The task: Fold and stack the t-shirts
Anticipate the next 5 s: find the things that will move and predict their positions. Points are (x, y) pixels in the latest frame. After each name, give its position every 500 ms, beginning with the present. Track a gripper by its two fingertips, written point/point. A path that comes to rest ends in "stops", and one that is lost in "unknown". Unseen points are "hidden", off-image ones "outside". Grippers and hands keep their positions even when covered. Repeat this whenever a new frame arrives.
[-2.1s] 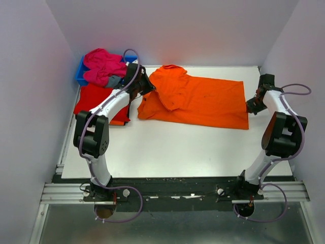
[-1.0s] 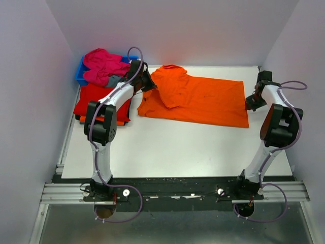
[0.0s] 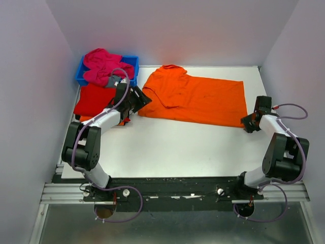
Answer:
robot's left gripper: (144, 105)/(151, 100) (143, 110)/(149, 105) (142, 110)/(148, 104) (141, 112)/(147, 106) (137, 112)/(143, 106) (135, 107)/(143, 101) (138, 114)/(145, 108) (141, 114)/(148, 108) (141, 118)/(146, 111) (140, 111)/(140, 111) (140, 98)/(140, 98)
robot's right gripper: (243, 124)/(245, 128) (243, 125)/(245, 129) (244, 128)/(244, 128) (247, 128)/(247, 128) (248, 128)/(248, 128) (247, 126)/(248, 128) (243, 126)/(244, 129) (245, 125)/(245, 125) (245, 125)/(245, 125) (245, 125)/(245, 125) (250, 115)/(250, 115)

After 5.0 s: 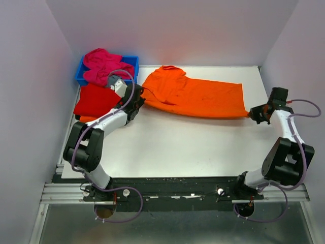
orange t-shirt: (192, 95) (189, 110) (185, 125) stops
robot's left gripper: (140, 99)/(140, 99) (136, 123)/(136, 123) (126, 148)/(132, 142) (121, 124)/(135, 118) (136, 92)/(150, 87) (148, 87)/(156, 80) (148, 92)/(153, 85) (152, 89)/(152, 89) (153, 84)/(153, 84) (155, 82)/(155, 82) (155, 80)/(155, 80)
robot's right gripper: (250, 115)/(250, 115) (247, 137)/(247, 137) (246, 150)/(247, 152) (250, 122)/(253, 126) (240, 111)/(242, 113) (239, 103)/(240, 104) (240, 103)/(241, 104) (239, 101)/(241, 103) (237, 95)/(243, 100) (235, 98)/(240, 102) (235, 102)/(240, 105)

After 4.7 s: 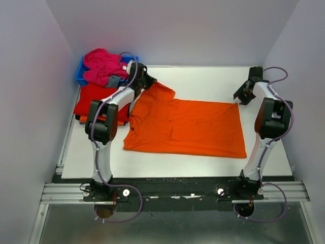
robot's left gripper: (155, 80)/(155, 80) (155, 80)/(155, 80) (155, 80)/(155, 80) (154, 79)/(154, 79) (154, 76)/(154, 76) (155, 77)/(155, 77) (155, 77)/(155, 77) (149, 73)/(149, 73) (146, 75)/(146, 75) stops
robot's right gripper: (235, 99)/(240, 103) (235, 102)/(240, 105) (233, 100)/(238, 103) (234, 101)/(238, 103) (235, 95)/(242, 96) (239, 92)/(245, 93) (236, 100)/(239, 100) (234, 101)/(238, 101) (232, 98)/(236, 99) (229, 98)/(234, 99) (230, 100)/(234, 100)

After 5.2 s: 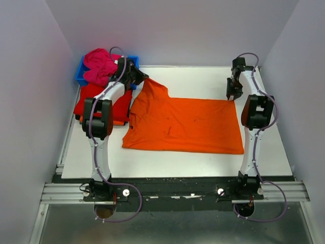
orange t-shirt: (182, 121) (182, 121) (183, 121) (183, 121) (184, 121) (184, 122) (185, 125) (185, 127) stops
robot's left gripper: (147, 76)/(147, 76) (147, 76)/(147, 76) (148, 76)/(148, 76) (151, 78)/(151, 78) (151, 82)/(151, 82) (146, 86)/(146, 86) (145, 92)/(145, 92) (141, 99)/(141, 99) (138, 110)/(138, 110) (141, 125)/(141, 125) (141, 120)/(141, 120)
robot's right gripper: (229, 99)/(233, 100) (231, 101)/(233, 102) (232, 103)/(232, 103) (234, 95)/(234, 95) (234, 99)/(234, 99) (236, 101)/(236, 101) (238, 106)/(238, 106) (241, 108)/(241, 108) (241, 113)/(241, 113) (241, 115)/(241, 115) (241, 116)/(241, 116)

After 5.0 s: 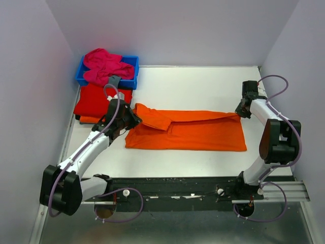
robot's left gripper: (141, 120)/(141, 120) (141, 134)/(141, 134) (143, 141)/(143, 141) (144, 134)/(144, 134) (144, 125)/(144, 125) (138, 122)/(138, 122) (139, 123)/(139, 123) (140, 122)/(140, 122) (140, 122)/(140, 122) (140, 122)/(140, 122) (141, 110)/(141, 110)
robot's right gripper: (241, 116)/(241, 116) (240, 120)/(240, 120) (240, 112)/(246, 115) (235, 119)/(239, 122) (236, 125)/(236, 125) (234, 121)/(239, 125) (232, 127)/(237, 131) (233, 126)/(236, 130) (236, 123)/(239, 129) (235, 126)/(236, 128) (238, 116)/(238, 116)

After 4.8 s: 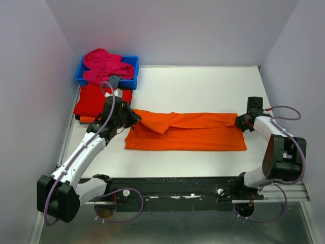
robot's left gripper: (141, 117)/(141, 117) (142, 91)/(142, 91) (142, 91)/(142, 91) (141, 104)/(141, 104) (143, 124)/(143, 124) (143, 138)/(143, 138) (142, 139)/(142, 139) stops
robot's right gripper: (236, 124)/(236, 124) (239, 105)/(239, 105) (239, 100)/(239, 100) (241, 109)/(241, 109) (240, 117)/(240, 117) (236, 121)/(239, 124) (210, 117)/(214, 119) (175, 134)/(178, 135) (164, 134)/(168, 135) (164, 137)/(167, 138) (166, 137)/(169, 138)

